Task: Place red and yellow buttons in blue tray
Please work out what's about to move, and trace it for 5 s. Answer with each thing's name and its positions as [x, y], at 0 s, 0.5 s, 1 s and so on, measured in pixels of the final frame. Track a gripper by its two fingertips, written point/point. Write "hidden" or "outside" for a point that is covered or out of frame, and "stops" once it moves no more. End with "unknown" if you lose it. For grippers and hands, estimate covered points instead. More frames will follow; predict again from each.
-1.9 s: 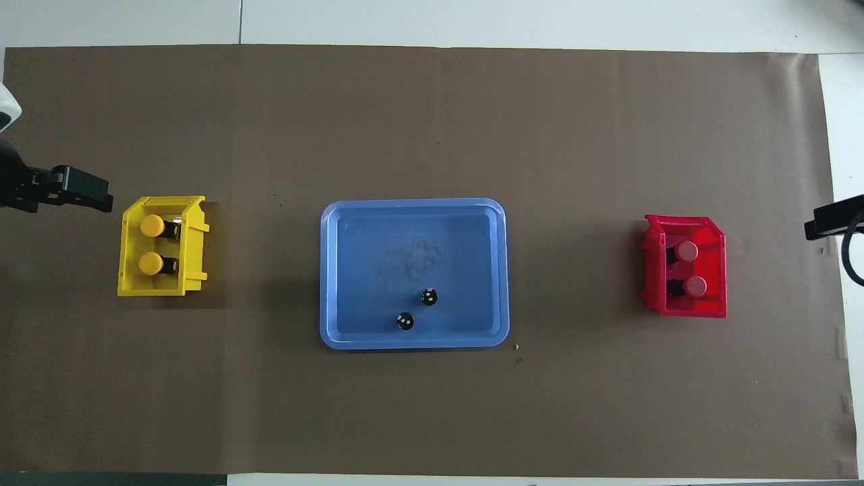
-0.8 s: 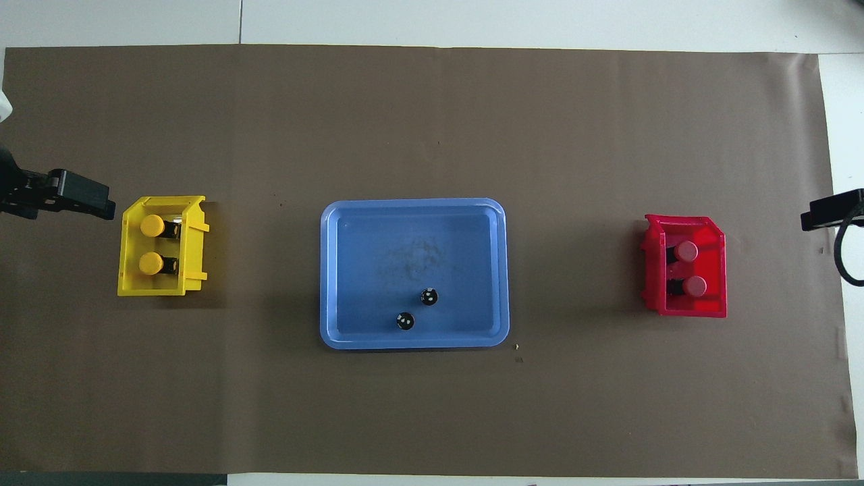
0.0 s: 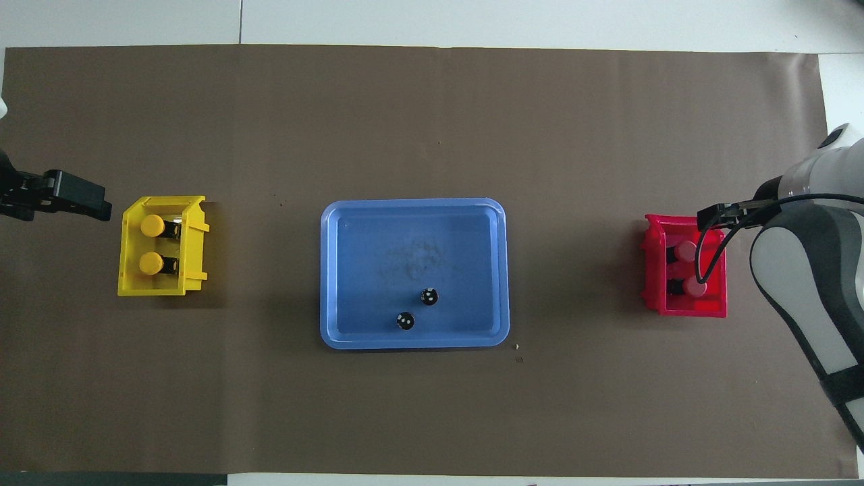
red button: [683, 252] [683, 252] [683, 252] [683, 252] [683, 252] [683, 252] [683, 252] [685, 249] [656, 224] [535, 205] hidden
robot's left gripper: [102, 213]/[29, 214] [92, 216]/[20, 218] [73, 228]/[0, 231] [69, 231]/outside [74, 231]/[2, 233] [126, 233]/[56, 227] [129, 235]/[64, 223] [139, 248]/[79, 238] [132, 250]/[90, 246] [144, 264]/[113, 263] [163, 252]/[132, 253]
robot's right gripper: [746, 222]/[701, 225] [715, 232]/[674, 236] [707, 244]/[672, 247] [708, 248]/[674, 253] [706, 250]/[675, 254] [704, 251]/[676, 255] [700, 251]/[673, 255] [695, 250]/[673, 254] [720, 210]/[694, 216] [519, 205]/[493, 208] [456, 227]/[432, 228]

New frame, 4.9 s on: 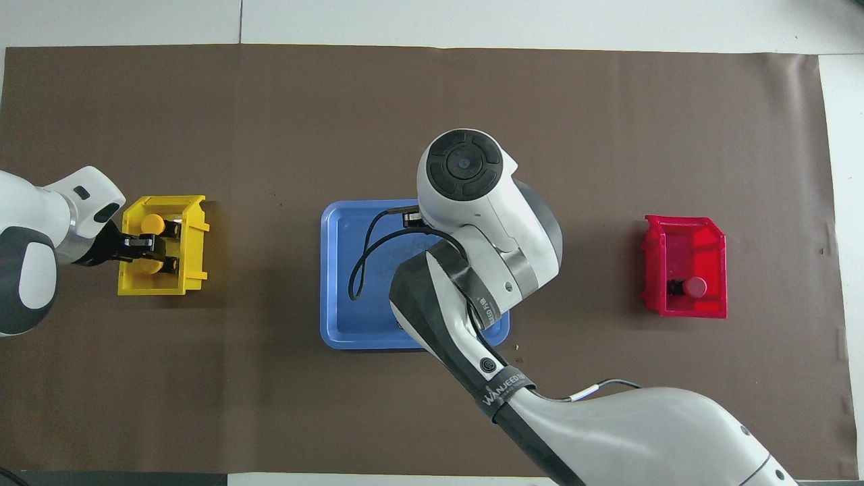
yellow button: [158, 263] [158, 263] [158, 263] [158, 263] [157, 266] [140, 257] [242, 243] [332, 229] [359, 231] [385, 236] [391, 239]
robot's left gripper: [159, 253]/[128, 255] [167, 251]/[133, 252] [173, 257]/[138, 259] [167, 257]/[140, 258] [159, 260]/[136, 260] [139, 250]/[114, 251] [264, 227]/[238, 228] [342, 221]/[319, 221] [377, 223]/[354, 222] [394, 228]/[371, 227] [405, 230]/[371, 229]
robot's right gripper: [461, 224]/[438, 225] [456, 231]/[433, 232] [453, 238]/[431, 239] [449, 243]/[420, 243] [518, 199]/[469, 199] [738, 215]/[685, 219] [739, 248]/[698, 254] [722, 265]/[684, 271] [715, 270]/[681, 276] [709, 276]/[676, 282] [706, 278]/[673, 284]

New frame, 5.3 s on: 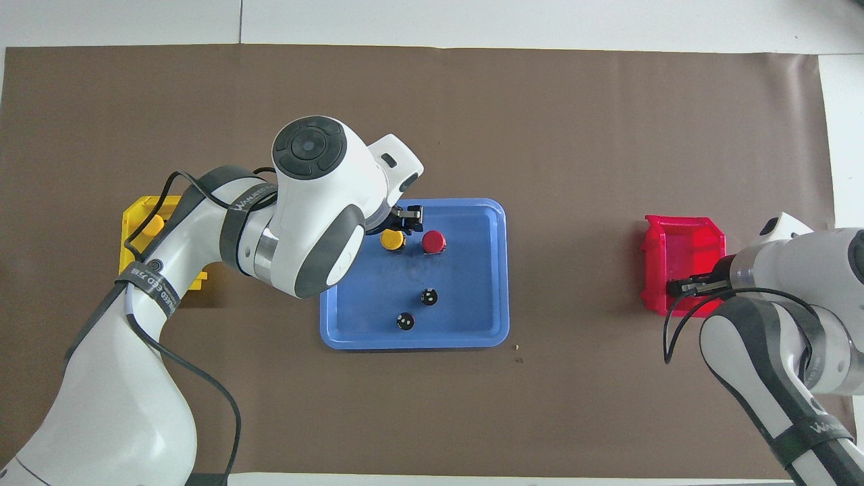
red button: [690, 286] [690, 286] [693, 284] [685, 253] [548, 214] [480, 225] [472, 235] [475, 239] stops
yellow button: [159, 227] [159, 227] [159, 227] [159, 227] [159, 227] [159, 227] [159, 227] [159, 227] [150, 224] [183, 219] [269, 217]
robot's left gripper: [406, 226]/[367, 225] [242, 202]/[196, 201] [136, 209]/[89, 211] [145, 208]/[112, 210] [158, 211]/[125, 213] [163, 218]/[130, 221] [167, 218]/[136, 220] [169, 219]/[138, 222] [155, 219]/[133, 221] [180, 216]/[150, 220] [284, 200]/[259, 202]
robot's right gripper: [704, 281]/[673, 286] [700, 284]/[677, 288] [702, 284]/[680, 288] [703, 252]/[679, 257] [566, 214]/[539, 215] [473, 229]/[449, 230] [488, 229]/[465, 231] [488, 233]/[466, 236] [496, 235]/[457, 240] [573, 190]/[515, 192] [807, 183]/[735, 174]

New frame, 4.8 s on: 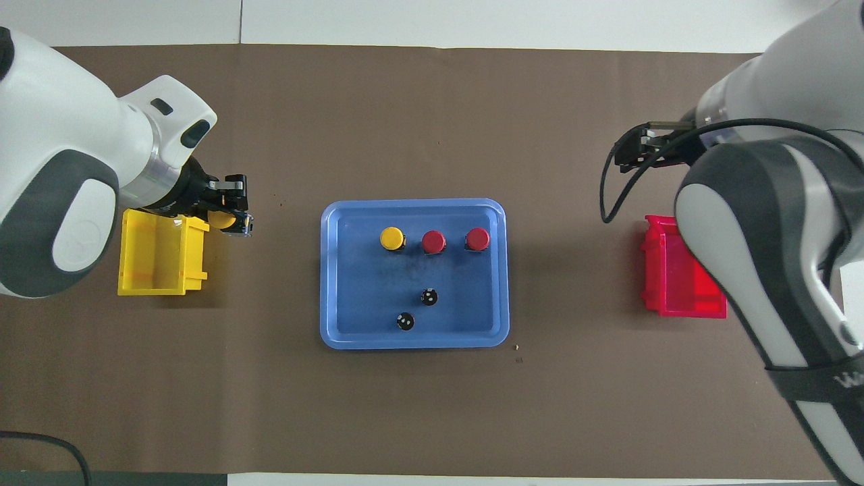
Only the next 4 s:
yellow button: [228, 220] [309, 214] [332, 230] [344, 237] [354, 239] stops
robot's left gripper: [238, 209]/[210, 212] [324, 207]/[300, 208] [344, 222]/[321, 222] [354, 230]/[332, 230] [363, 232]/[342, 232] [369, 234]/[344, 234] [369, 232]/[344, 232] [311, 206]/[255, 214] [199, 176]/[137, 196]
robot's right gripper: [691, 169]/[626, 165] [863, 198]/[788, 194] [855, 206]/[781, 206] [858, 207]/[783, 207] [812, 203]/[739, 210] [794, 202]/[722, 212] [834, 205]/[760, 209] stops

